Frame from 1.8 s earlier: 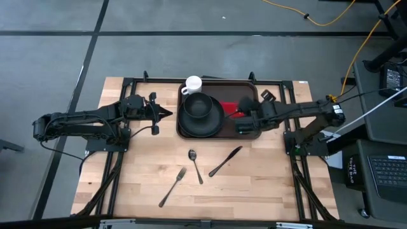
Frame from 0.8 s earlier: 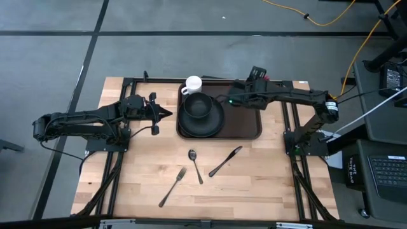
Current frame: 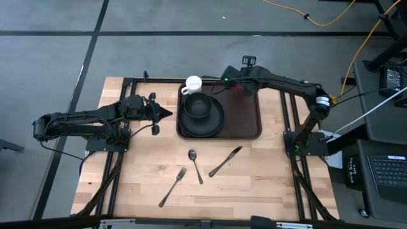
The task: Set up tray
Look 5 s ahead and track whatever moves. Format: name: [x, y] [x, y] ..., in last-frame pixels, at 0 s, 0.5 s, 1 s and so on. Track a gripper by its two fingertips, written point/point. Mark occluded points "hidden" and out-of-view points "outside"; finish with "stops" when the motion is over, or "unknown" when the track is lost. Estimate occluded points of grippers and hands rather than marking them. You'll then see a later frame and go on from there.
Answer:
red napkin: [247, 85] hidden hidden [242, 98] [239, 103] [238, 105] stops
robot's right gripper: [246, 73]/[246, 72] [240, 85]/[240, 84] [241, 99]/[241, 99] [236, 105]/[236, 104] [235, 109]/[235, 109] [239, 116]/[239, 114] [231, 122]/[232, 120] [229, 118]/[230, 115] [238, 107]/[238, 106] [245, 115]/[245, 115] [245, 120]/[245, 120]

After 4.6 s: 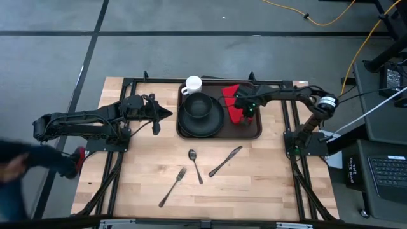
red napkin: [237, 104] [237, 107] [236, 110] stops
robot's left gripper: [172, 114]/[173, 114] [172, 114]/[173, 114] [172, 114]/[173, 114] [172, 114]/[173, 114] [172, 114]/[173, 114] [172, 113]/[172, 114] [175, 117]/[175, 117] [175, 130]/[175, 130] [174, 151]/[174, 151] [181, 157]/[180, 159] [186, 160]/[183, 167]
robot's right gripper: [245, 116]/[245, 116] [244, 122]/[244, 122] [242, 124]/[242, 124] [239, 127]/[239, 127] [239, 121]/[239, 121] [239, 114]/[239, 114] [233, 126]/[233, 126] [232, 123]/[232, 123] [231, 122]/[231, 122] [228, 125]/[229, 124] [225, 127]/[226, 126]

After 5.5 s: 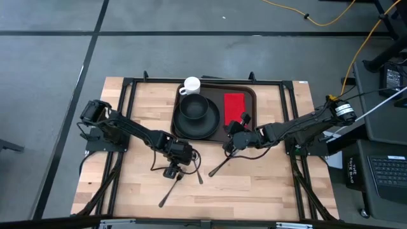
dark metal fork: [173, 187] [173, 187] [173, 187] [173, 188] [172, 188] [174, 190] [184, 181] [190, 147] [197, 128] [204, 110] [210, 95]
robot's left gripper: [185, 163]/[182, 171] [184, 168]/[181, 175] [186, 170]/[182, 177] [185, 171]/[181, 176] [184, 171]/[182, 174] [184, 172]/[183, 172] [188, 163]/[188, 163] [182, 132]/[182, 132] [186, 109]/[186, 109] [192, 93]/[192, 93] [195, 82]/[195, 82]
robot's right gripper: [222, 128]/[223, 127] [222, 128]/[223, 127] [222, 128]/[222, 127] [222, 128]/[222, 127] [222, 128]/[222, 127] [222, 128]/[223, 127] [223, 126]/[223, 126] [222, 125]/[222, 124] [219, 122]/[219, 121] [214, 118]/[215, 117] [213, 107]/[213, 107]

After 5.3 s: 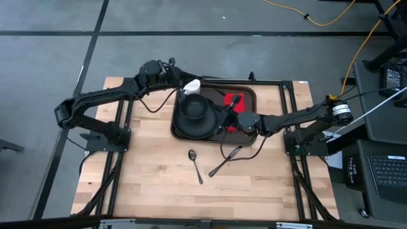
dark metal fork: [214, 88] [215, 87] [216, 85] [218, 82] stops
robot's right gripper: [211, 105]/[211, 104] [210, 95]/[211, 94] [208, 95]/[208, 95] [208, 96]/[211, 90] [210, 87]/[214, 81] [211, 84]/[215, 79] [212, 82]/[214, 80] stops

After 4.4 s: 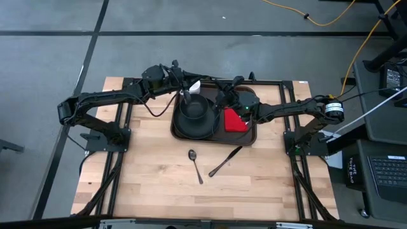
dark metal fork: [220, 84] [220, 83] [219, 83] [219, 86] [221, 93] [224, 98] [228, 103] [233, 108] [235, 110] stops
robot's left gripper: [201, 76]/[201, 76] [202, 78]/[202, 79] [200, 79]/[202, 84] [191, 80]/[192, 87] [181, 91]/[182, 97] [176, 97]/[177, 102] stops
robot's right gripper: [215, 80]/[215, 80] [215, 80]/[215, 80] [215, 80]/[215, 79] [217, 80]/[217, 79] [216, 90]/[216, 90] [216, 93]/[217, 92] [224, 95]/[224, 94] [231, 102]/[231, 102] [233, 109]/[234, 109] stops

